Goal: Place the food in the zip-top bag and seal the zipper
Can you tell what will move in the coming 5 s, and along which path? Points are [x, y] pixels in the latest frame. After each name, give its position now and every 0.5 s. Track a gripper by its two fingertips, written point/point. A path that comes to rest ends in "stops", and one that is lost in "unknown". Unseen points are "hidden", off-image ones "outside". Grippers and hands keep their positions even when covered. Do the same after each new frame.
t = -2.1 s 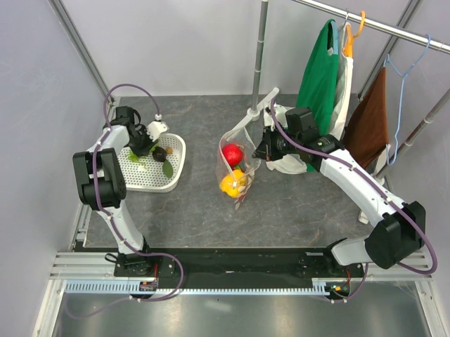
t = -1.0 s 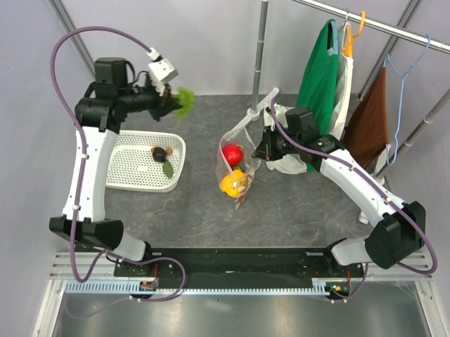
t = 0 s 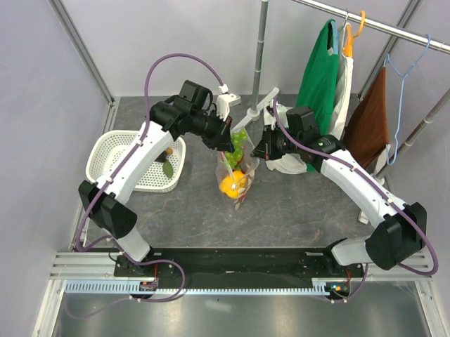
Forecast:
green grape bunch: [236, 147] [236, 156] [236, 160] [236, 161] [236, 161] [236, 161] [236, 161] [236, 161] [236, 163] stops
dark avocado: [160, 154] [160, 154] [160, 154] [160, 154] [160, 154] [159, 155] [162, 149] [198, 117] [238, 155] [238, 174] [238, 177]
robot's left gripper: [234, 150]/[234, 150] [230, 148]/[240, 154] [162, 125]/[180, 127] [143, 145]/[159, 144] [146, 150]/[161, 150] [155, 153]/[166, 153] [153, 152]/[162, 152] [201, 113]/[209, 119] [228, 145]/[241, 157] [206, 131]/[220, 144] [218, 150]/[218, 150]

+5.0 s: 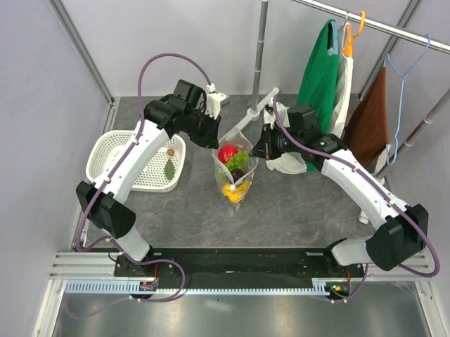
clear zip-top bag: [236, 166] [239, 174] [223, 186] [219, 189] [215, 191] [215, 189] [216, 185] stops
green grape bunch: [235, 164] [238, 172] [221, 183] [213, 188] [210, 193] [212, 192] [215, 185] [216, 183] [218, 187] stops
dark avocado: [237, 176] [252, 188] [239, 193] [229, 197] [225, 196] [228, 188] [230, 178] [231, 176] [232, 181] stops
red apple: [228, 154] [224, 168] [203, 181] [199, 182] [195, 185] [195, 185] [195, 181] [195, 182] stops
yellow bell pepper: [236, 190] [253, 191] [238, 200] [231, 203] [228, 202] [231, 198] [234, 188] [235, 185] [236, 189] stops
red watermelon slice: hidden hidden [218, 204] [216, 207] [215, 206] [217, 206] [224, 200] [225, 197] [226, 200] stops
robot's left gripper: [218, 146]/[218, 147] [217, 171]/[217, 171] [210, 160]/[216, 181] [219, 169]/[216, 193] [223, 188]/[223, 188] [225, 182]/[225, 182] [229, 169]/[229, 169] [232, 169]/[232, 169] [234, 175]/[234, 175] [234, 178]/[234, 178] [225, 163]/[230, 182]
robot's right gripper: [250, 154]/[250, 154] [248, 144]/[248, 144] [229, 159]/[229, 159] [212, 158]/[212, 158] [204, 160]/[204, 160] [217, 144]/[228, 132] [249, 169]/[258, 153] [242, 167]/[246, 155] [237, 179]/[238, 170] [236, 177]/[237, 173] [240, 174]/[240, 174]

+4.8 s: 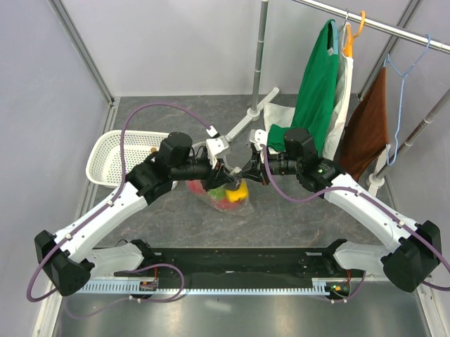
green grape bunch: [218, 188] [217, 185] [222, 187] [223, 187] [222, 185] [221, 183] [220, 179] [220, 177] [222, 179] [224, 182] [224, 184]
dark avocado: [233, 183] [233, 182] [237, 183] [237, 183] [238, 182] [238, 180] [238, 178] [238, 177] [239, 179] [241, 182] [242, 184]
red apple: [197, 185] [198, 183] [203, 185] [204, 185] [204, 184] [203, 184] [202, 181] [201, 178] [203, 179] [205, 181] [206, 183]
robot's left gripper: [233, 175]/[234, 179] [232, 157]/[233, 178] [242, 160]/[241, 177] [246, 166]/[245, 175] [243, 171]/[242, 172] [228, 165]/[228, 166] [203, 156]/[203, 157] [182, 147]/[182, 148] [175, 141]/[177, 149] [202, 144]/[202, 164] [216, 166]/[215, 172]
robot's right gripper: [237, 175]/[237, 175] [240, 173]/[240, 173] [243, 173]/[243, 173] [243, 173]/[243, 173] [245, 174]/[245, 174] [246, 173]/[246, 173] [248, 172]/[248, 172] [249, 173]/[249, 173] [250, 174]/[250, 174] [250, 176]/[250, 176] [251, 179]/[251, 179]

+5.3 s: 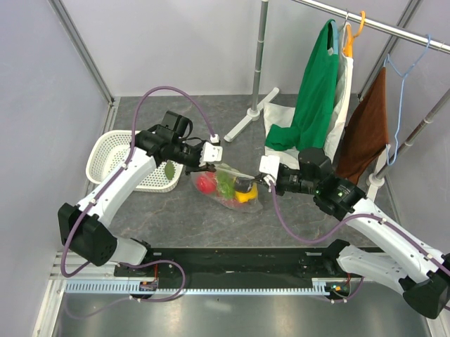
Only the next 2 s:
clear zip-top bag: [226, 187] [223, 153] [226, 163] [236, 190] [238, 196]
green grape bunch: [225, 185] [219, 151] [236, 166] [238, 192] [238, 198]
dark avocado: [243, 185] [243, 153] [252, 159] [257, 197] [258, 206]
red apple: [206, 183] [200, 148] [216, 170] [216, 188] [217, 192]
yellow bell pepper: [246, 192] [238, 158] [244, 155] [254, 184] [256, 192]
red watermelon slice: [231, 200] [219, 165] [230, 155] [238, 170] [240, 173]
robot's left gripper: [216, 170]/[216, 170] [223, 134]/[223, 134] [225, 166]/[225, 166] [235, 208]/[235, 213] [192, 125]/[206, 142]
robot's right gripper: [252, 180]/[252, 179] [243, 171]/[256, 147] [245, 158]/[260, 136] [251, 153]/[269, 134] [261, 173]/[277, 154]

